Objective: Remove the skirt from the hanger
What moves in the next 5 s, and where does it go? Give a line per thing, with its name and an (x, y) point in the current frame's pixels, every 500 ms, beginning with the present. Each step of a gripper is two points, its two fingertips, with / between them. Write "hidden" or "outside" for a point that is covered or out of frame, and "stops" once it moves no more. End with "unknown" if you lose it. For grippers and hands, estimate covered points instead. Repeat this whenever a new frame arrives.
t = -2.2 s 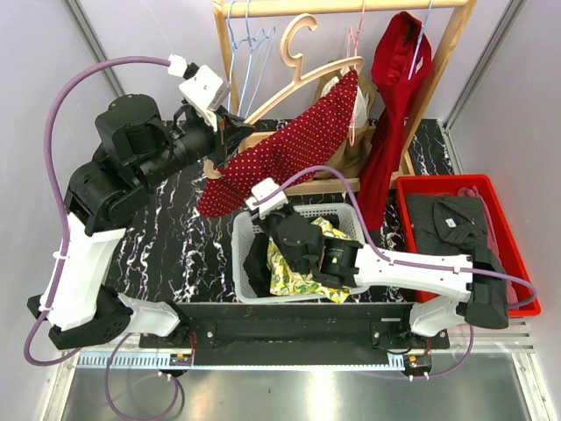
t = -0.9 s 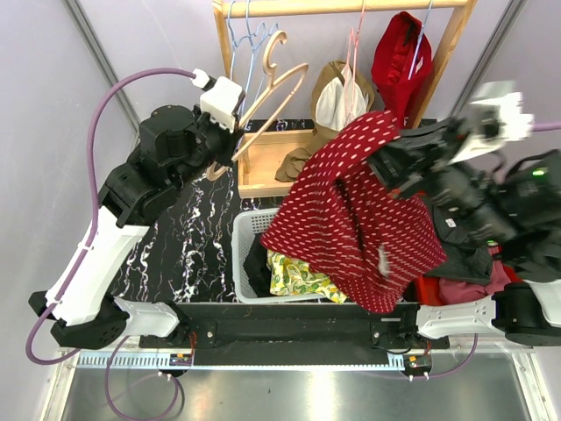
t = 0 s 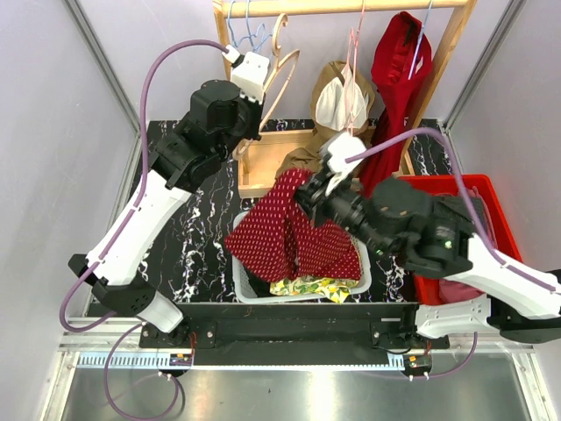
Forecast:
red polka-dot skirt: (292, 237) (286, 254) (282, 257) (281, 258) (285, 258) (288, 258) (292, 257) (300, 256) stops
beige hanger: (269, 88) (268, 78) (265, 73) (264, 71) (263, 69) stops
robot's left gripper: (257, 109)/(258, 109) (255, 98)/(257, 98) (255, 88)/(256, 89) (258, 90)/(259, 90) (237, 93)/(273, 102) (228, 93)/(268, 106) (253, 86)/(293, 102) (294, 75)/(333, 87) (324, 86)/(362, 98) (335, 95)/(364, 105) (340, 95)/(341, 96)
robot's right gripper: (286, 183)/(286, 183) (319, 238)/(319, 238) (312, 268)/(312, 268) (311, 274)/(316, 273) (312, 266)/(342, 261) (302, 238)/(302, 238) (290, 262)/(290, 262) (285, 267)/(292, 270) (287, 266)/(299, 268) (294, 266)/(303, 267) (299, 260)/(306, 258)

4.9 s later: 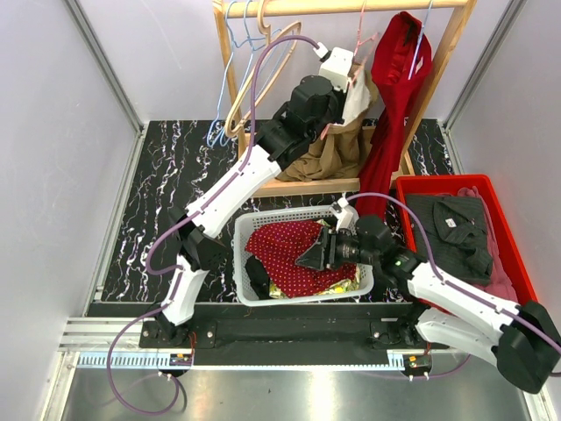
tan pleated skirt: (336, 132) (336, 130) (328, 130) (322, 148) (317, 181) (313, 213) (306, 219) (299, 228) (299, 228) (300, 228) (318, 229)
pink wire hanger: (353, 73) (352, 72) (342, 55) (339, 62) (343, 87) (346, 111) (320, 127) (294, 147) (285, 149) (279, 151) (283, 156)
robot's left gripper: (341, 96)/(341, 96) (337, 89)/(337, 90) (325, 61)/(325, 61) (302, 65)/(303, 66) (252, 72)/(253, 72) (281, 126)/(282, 128) (250, 131)/(251, 133) (236, 161)/(237, 162) (231, 166)/(232, 168) (227, 166)/(228, 167) (223, 175)/(224, 176)
robot's right gripper: (297, 262)/(305, 261) (301, 258)/(307, 257) (304, 262)/(310, 261) (308, 251)/(323, 244) (335, 226)/(357, 210) (401, 217)/(426, 193) (365, 202)/(394, 184) (343, 182)/(372, 164) (335, 181)/(356, 168) (346, 175)/(351, 172) (384, 163)/(388, 162)

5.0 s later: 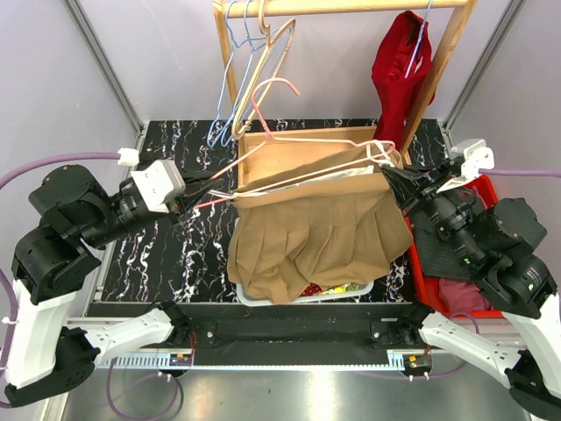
tan pleated skirt: (317, 230) (332, 219) (329, 224) (308, 236) (318, 238) (327, 236) (295, 242) (301, 224) (303, 215) (292, 233) (290, 255)
pink wire hanger: (282, 156) (289, 165) (289, 153) (307, 110) (286, 100) (265, 108) (258, 108) (255, 112) stops
robot's left gripper: (223, 175)/(224, 176) (228, 189)/(228, 190) (237, 179)/(238, 180) (279, 156)/(279, 158) (240, 155)/(241, 156) (229, 161)/(230, 162) (214, 169)/(215, 170) stops
robot's right gripper: (384, 163)/(388, 161) (424, 137)/(427, 137) (367, 154)/(370, 154) (320, 166)/(322, 166) (344, 154)/(346, 153) (335, 122)/(337, 121) (253, 167)/(254, 165) (303, 167)/(305, 166) (302, 96)/(305, 94) (286, 166)/(288, 165) (324, 231)/(325, 230)

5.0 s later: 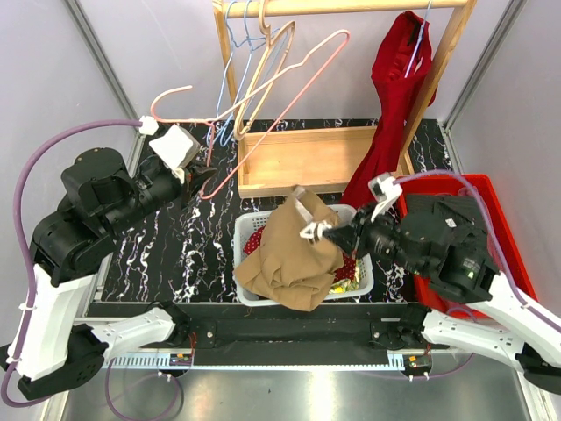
tan pleated skirt: (290, 254) (289, 257) (296, 258) (303, 259) (304, 262) (302, 265) (297, 262) stops
pink wire hanger: (254, 113) (256, 107) (253, 103) (252, 103) (257, 105) (261, 125) (251, 165) (251, 176) stops
robot's left gripper: (216, 167)/(217, 168) (219, 162)/(220, 163) (218, 161)/(219, 162) (217, 160)/(218, 161) (217, 160)/(218, 161) (220, 182)/(221, 183) (207, 197)/(208, 198) (205, 206)/(206, 207) (206, 216)/(206, 217) (215, 208)/(216, 209) (212, 188)/(213, 189)
robot's right gripper: (324, 231)/(325, 230) (313, 272)/(323, 271) (324, 246)/(358, 242) (321, 221)/(321, 221) (300, 239)/(300, 239) (302, 256)/(302, 256) (286, 244)/(301, 244) (320, 180)/(337, 176) (331, 153)/(331, 153) (314, 149)/(314, 149) (313, 162)/(313, 162)

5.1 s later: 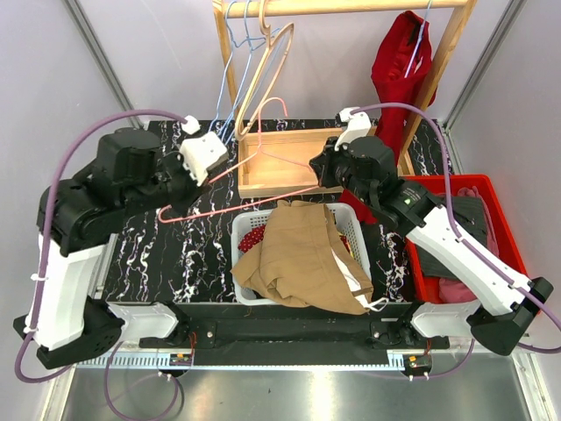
pink wire hanger: (252, 177) (261, 160) (270, 107) (283, 68) (291, 66) (293, 68) (298, 67) (299, 68) (298, 68) (300, 71) (304, 71)
solid red skirt: (394, 110) (394, 110) (394, 110) (394, 110) (394, 110) (394, 110) (394, 110) (394, 110) (393, 110) (389, 110) (382, 107)
light blue wire hanger: (415, 53) (415, 53) (415, 53) (415, 53) (415, 53) (415, 53) (415, 53) (415, 53) (415, 52) (413, 52) (403, 49)
robot's left gripper: (212, 186)/(213, 187) (233, 178)/(234, 179) (244, 121)/(245, 122) (269, 86)/(270, 87) (273, 86)/(274, 87) (275, 98)/(276, 98) (244, 92)/(281, 107) (225, 84)/(266, 102) (227, 92)/(266, 112) (229, 97)/(268, 118) (229, 101)/(267, 121)
robot's right gripper: (313, 162)/(313, 162) (326, 132)/(357, 129) (367, 129)/(397, 127) (341, 153)/(367, 150) (348, 155)/(372, 151) (355, 154)/(377, 151) (373, 122)/(405, 126) (460, 5)/(494, 23) (409, 55)/(429, 66) (400, 60)/(417, 69) (395, 62)/(395, 62)

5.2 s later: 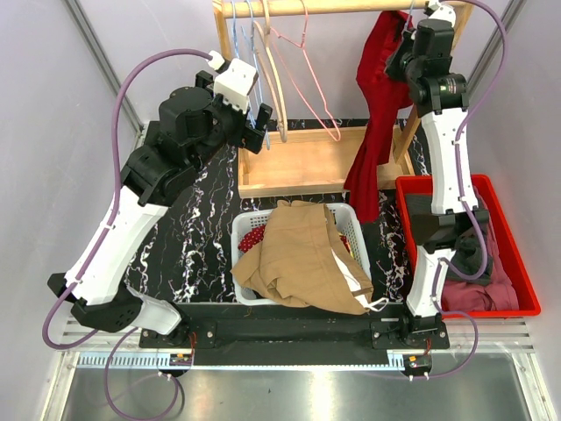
solid red skirt: (380, 105) (359, 105) (385, 178) (376, 223) (361, 232) (358, 224) (350, 222) (327, 218) (293, 226) (291, 241) (302, 236)
light blue wire hanger: (399, 48) (370, 49) (401, 108) (385, 172) (363, 192) (352, 180) (343, 176) (327, 179) (340, 189) (380, 197) (417, 187)
robot's left gripper: (228, 101)/(266, 122) (225, 104)/(263, 124) (223, 105)/(262, 126) (247, 112)/(277, 144) (268, 142)/(270, 181) (276, 157)/(272, 181) (287, 150)/(287, 153) (293, 141)/(293, 145) (299, 141)/(299, 145) (284, 164)/(284, 168) (294, 157)/(295, 162)
robot's right gripper: (390, 61)/(390, 61) (362, 52)/(362, 52) (393, 113)/(393, 113) (390, 210)/(390, 210) (358, 202)/(358, 202) (349, 188)/(349, 188) (344, 185)/(344, 185) (309, 188)/(309, 188) (302, 162)/(302, 162) (361, 188)/(361, 188) (417, 175)/(417, 175)

